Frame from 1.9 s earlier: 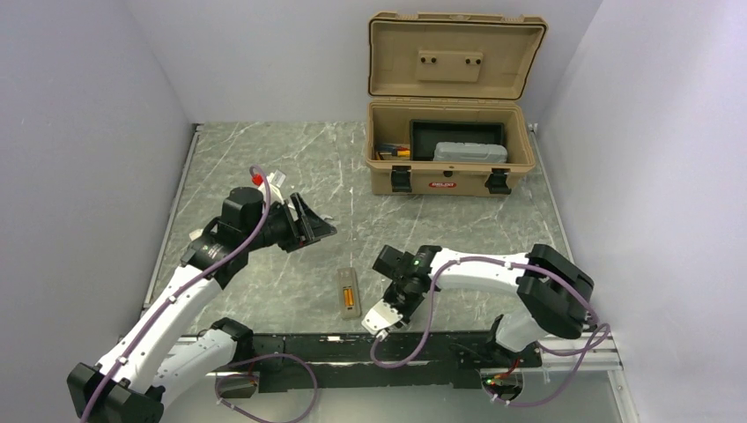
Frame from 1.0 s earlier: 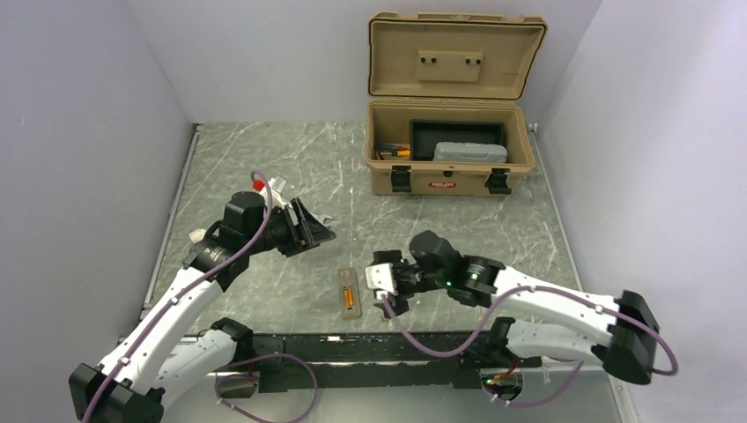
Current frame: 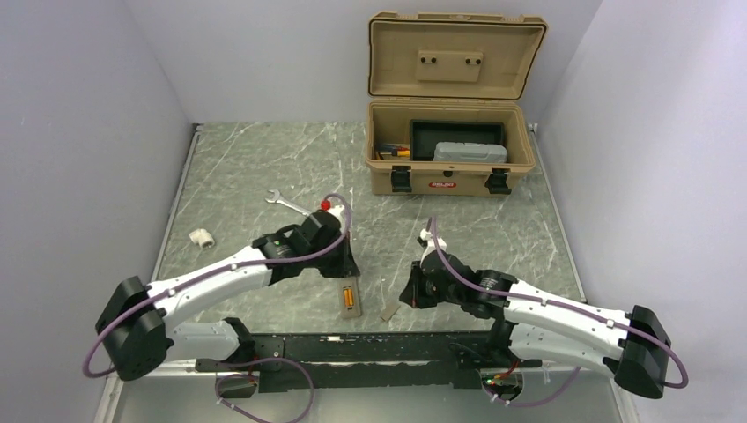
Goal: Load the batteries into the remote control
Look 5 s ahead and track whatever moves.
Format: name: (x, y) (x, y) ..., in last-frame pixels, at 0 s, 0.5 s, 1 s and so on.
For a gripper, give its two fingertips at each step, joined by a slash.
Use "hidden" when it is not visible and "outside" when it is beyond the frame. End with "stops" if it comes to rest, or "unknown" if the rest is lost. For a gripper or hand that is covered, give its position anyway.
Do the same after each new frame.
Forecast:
robot's left gripper: (358, 273)/(358, 273) (371, 288)/(371, 288) (368, 295)/(368, 295) (369, 303)/(369, 303) (370, 305)/(370, 305) (372, 315)/(372, 315) (377, 315)/(377, 315) (374, 300)/(374, 300) (370, 299)/(370, 299) (375, 309)/(375, 309) (380, 307)/(380, 307)
robot's right gripper: (401, 297)/(401, 297) (408, 315)/(408, 315) (399, 320)/(399, 320) (395, 304)/(395, 304) (388, 294)/(389, 294) (402, 308)/(402, 308) (391, 311)/(391, 311) (388, 299)/(389, 300) (395, 290)/(397, 290) (393, 304)/(397, 305) (391, 305)/(396, 306)

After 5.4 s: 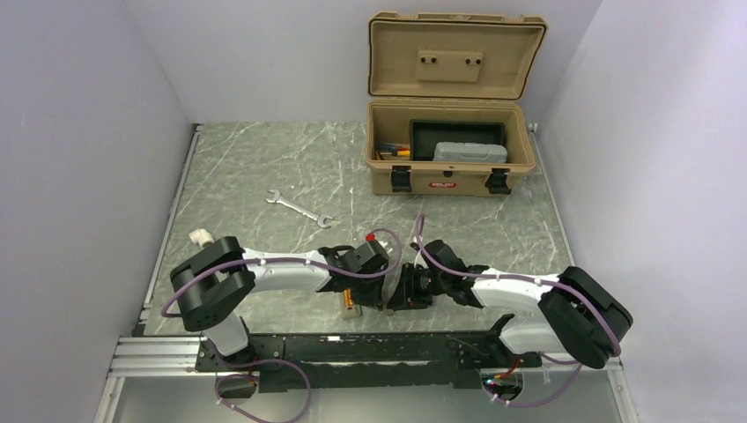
small beige battery cover: (388, 307) (388, 307) (388, 307) (391, 304) (383, 293) (382, 289) (382, 287) (382, 287) (382, 287) hidden hidden
robot's left gripper: (381, 307)/(381, 307) (381, 307)/(381, 307) (382, 308)/(382, 308) (375, 298)/(375, 298) (359, 273)/(359, 273) (349, 278)/(349, 278) (329, 259)/(331, 259) (284, 251)/(301, 240) (281, 254)/(299, 242) stops
robot's right gripper: (388, 306)/(394, 307) (388, 308)/(391, 309) (388, 308)/(390, 308) (390, 304)/(391, 304) (381, 293)/(382, 293) (380, 288)/(387, 289) (391, 268)/(404, 268) (343, 286)/(365, 280) (336, 295)/(362, 288) (340, 302)/(357, 296) (344, 310)/(360, 303)

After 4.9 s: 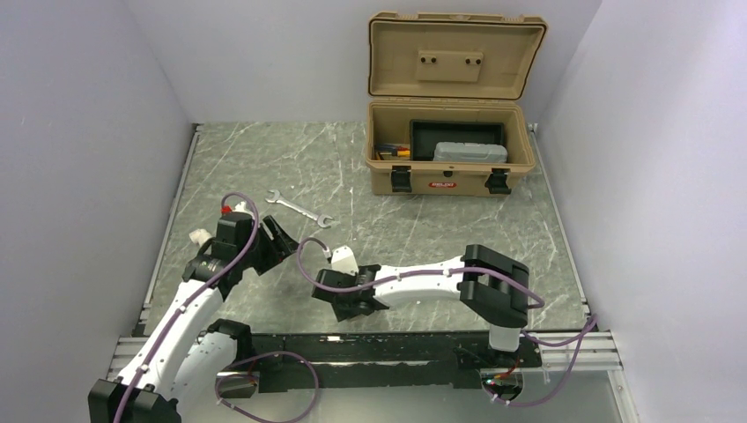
robot's left gripper: (281, 259)/(299, 246) (284, 258)/(303, 245) (300, 237)/(316, 221) (327, 247)/(342, 234) (337, 245)/(345, 238) (342, 247)/(349, 241) (345, 248)/(351, 243) (347, 246)/(351, 243) (348, 245)/(352, 242) (348, 245)/(352, 243) (328, 246)/(332, 243)
robot's right gripper: (344, 311)/(361, 303) (352, 311)/(368, 302) (344, 284)/(359, 275) (345, 280)/(359, 270) (345, 279)/(359, 269) (346, 278)/(360, 268) (349, 276)/(363, 264) (349, 275)/(364, 264) (351, 274)/(366, 262) (363, 262)/(384, 246) (388, 283)/(403, 274)

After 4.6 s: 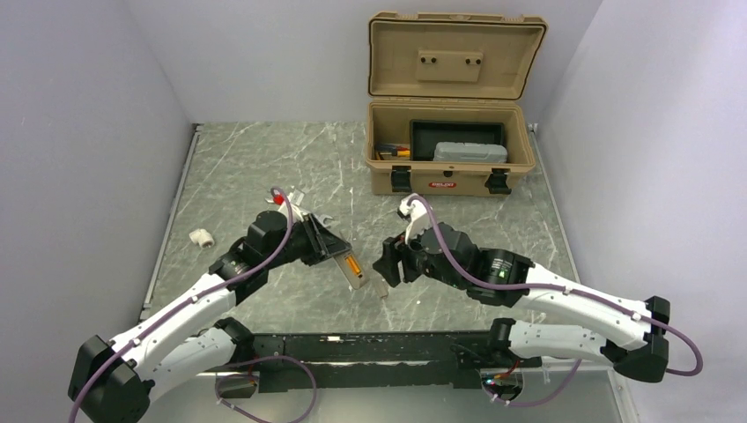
beige remote control: (349, 265) (337, 269) (327, 272) (326, 273) (326, 273) (325, 275) (338, 268) (355, 260) (368, 254) (373, 251) (376, 252)
small beige battery cover: (382, 287) hidden hidden hidden hidden hidden hidden (377, 249) hidden hidden (382, 256)
robot's left gripper: (345, 247)/(349, 244) (322, 251)/(327, 248) (320, 256)/(325, 252) (319, 258)/(324, 255) (319, 259)/(323, 255) (318, 260)/(323, 256) (323, 251)/(327, 247) (353, 242)/(356, 240) (363, 236)/(365, 235) (371, 236)/(373, 235) (373, 238)/(375, 237)
robot's right gripper: (375, 263)/(394, 250) (384, 290)/(403, 279) (375, 296)/(393, 288) (374, 296)/(386, 290) (378, 295)/(387, 290) (381, 293)/(388, 289) (384, 271)/(392, 267) (380, 260)/(387, 254) (388, 271)/(394, 263) stops

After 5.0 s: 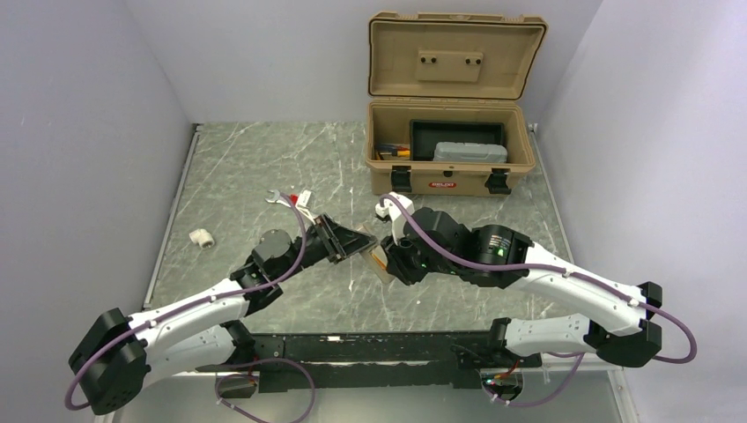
robot's right gripper: (389, 268)/(395, 261) (387, 269)/(394, 262) (386, 268)/(393, 261) (386, 269)/(393, 262) (386, 270)/(393, 263) (386, 270)/(393, 263) (386, 268)/(393, 261) (385, 269)/(393, 261) (380, 274)/(396, 257) (394, 243)/(422, 230) (381, 252)/(405, 240)

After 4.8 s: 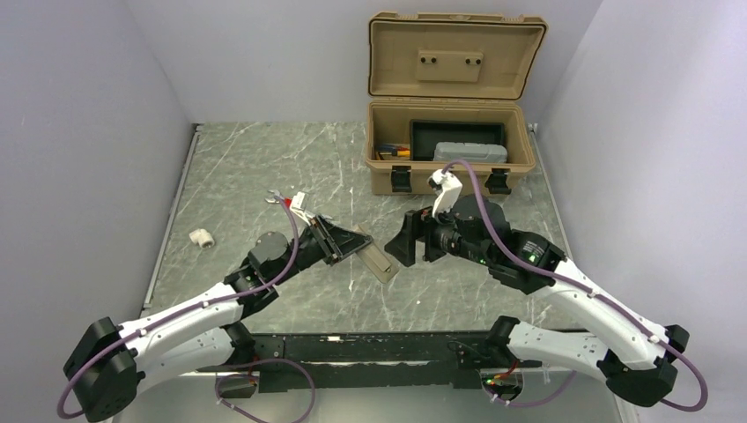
beige remote control: (373, 255) (372, 253) (370, 251) (370, 251) (370, 250) (372, 250) (373, 251) (374, 248) (376, 247) (387, 242) (403, 233)
small beige battery cover: (378, 261) (377, 259) (375, 257) (375, 257) (375, 256) (376, 256) (378, 257) (379, 254) (380, 253) (390, 248) (405, 237)
robot's left gripper: (369, 238)/(371, 236) (369, 236)/(370, 234) (366, 233)/(367, 232) (366, 233)/(367, 231) (366, 233)/(367, 231) (365, 233)/(366, 231) (369, 235)/(370, 233) (373, 231)/(373, 231) (372, 229)/(373, 229) (359, 224)/(368, 223) (318, 231)/(343, 222)
robot's right gripper: (386, 246)/(413, 235) (383, 257)/(402, 246) (380, 261)/(396, 253) (382, 261)/(394, 256) (384, 260)/(391, 256) (381, 259)/(394, 253) (379, 260)/(390, 254) (377, 259)/(383, 255) (377, 259)/(381, 256) (388, 252)/(392, 250) (412, 249)/(419, 248)

